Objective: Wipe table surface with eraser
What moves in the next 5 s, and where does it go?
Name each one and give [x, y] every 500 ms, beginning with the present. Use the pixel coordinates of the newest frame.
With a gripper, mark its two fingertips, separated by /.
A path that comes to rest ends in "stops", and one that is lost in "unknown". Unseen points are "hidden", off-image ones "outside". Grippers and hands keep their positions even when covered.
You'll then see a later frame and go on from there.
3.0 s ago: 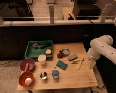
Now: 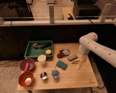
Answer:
robot's right gripper: [82, 62]/[77, 51] [82, 62]/[76, 51] [81, 62]/[75, 52] [81, 62]/[74, 52] [80, 62]/[73, 52] [80, 61]/[73, 53] [80, 62]/[72, 53] [80, 62]/[72, 54] [79, 62]/[71, 55] [79, 63]/[70, 55] [79, 60]/[71, 53]

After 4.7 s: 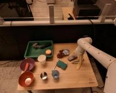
gray eraser: [72, 58] [72, 58] [72, 58] [72, 58] [72, 58] [72, 58] [72, 58] [72, 59] [72, 59] [71, 60] [71, 60]
robot's right gripper: [79, 62]/[70, 54] [79, 60]/[71, 52] [78, 58]/[70, 50] [77, 58]/[70, 50] [76, 58]/[70, 52] [76, 58]/[70, 52] [75, 58]/[70, 53] [75, 58]/[71, 53] [74, 56]/[73, 55] [73, 56]/[73, 56] [73, 57]/[72, 57]

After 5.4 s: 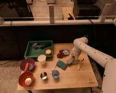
gray eraser: [71, 61] [71, 62] [70, 63] [70, 64] [70, 66] [71, 68] [75, 69] [75, 73] [72, 75] [68, 73] [69, 67]
robot's right gripper: [72, 58]/[72, 57] [71, 59]/[70, 59] [71, 60]/[70, 59] [71, 61]/[70, 60] [71, 63]/[70, 62] [72, 64]/[71, 64] [76, 65]/[76, 65] [78, 70]/[77, 69] [73, 72]/[72, 71] [68, 70]/[68, 69] [70, 64]/[69, 64]

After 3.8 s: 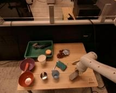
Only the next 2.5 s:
gray eraser: [74, 75] [68, 75] [69, 70] [72, 67] [77, 71] [78, 76]
robot's right gripper: [76, 72]/[75, 71] [70, 72]/[69, 71] [68, 66]/[68, 65] [72, 63]/[72, 63] [80, 68]/[80, 67] [80, 73]/[79, 72]

